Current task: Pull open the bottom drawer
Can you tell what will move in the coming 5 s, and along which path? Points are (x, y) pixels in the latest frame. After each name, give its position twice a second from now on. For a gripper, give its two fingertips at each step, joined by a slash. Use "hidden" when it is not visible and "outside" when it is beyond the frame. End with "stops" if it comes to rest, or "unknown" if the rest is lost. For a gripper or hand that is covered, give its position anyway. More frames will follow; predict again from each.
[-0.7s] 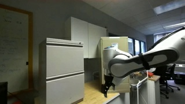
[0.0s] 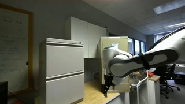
gripper: (113, 89)/(106, 96) (113, 89)/(106, 96) (113, 89)/(106, 96) (109, 91)/(100, 96) (99, 85)/(89, 86) (102, 78)/(95, 76) (110, 78)/(104, 73) (114, 79)/(108, 74) (114, 81)/(108, 75) (118, 79)/(113, 73) (119, 77)/(115, 71)

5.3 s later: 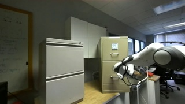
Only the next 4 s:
beige filing cabinet drawer: (115, 72) (115, 72) (115, 72) (116, 73) (116, 73) (117, 74) (118, 75) (120, 77) (121, 78)
gripper: (119, 78)/(115, 72) (121, 82)/(117, 76) (121, 81)/(118, 78) (119, 78)/(118, 78) (119, 79)/(119, 78) (121, 80)/(120, 80) (123, 83)/(123, 82) (127, 86)/(126, 85) (131, 89)/(128, 87)

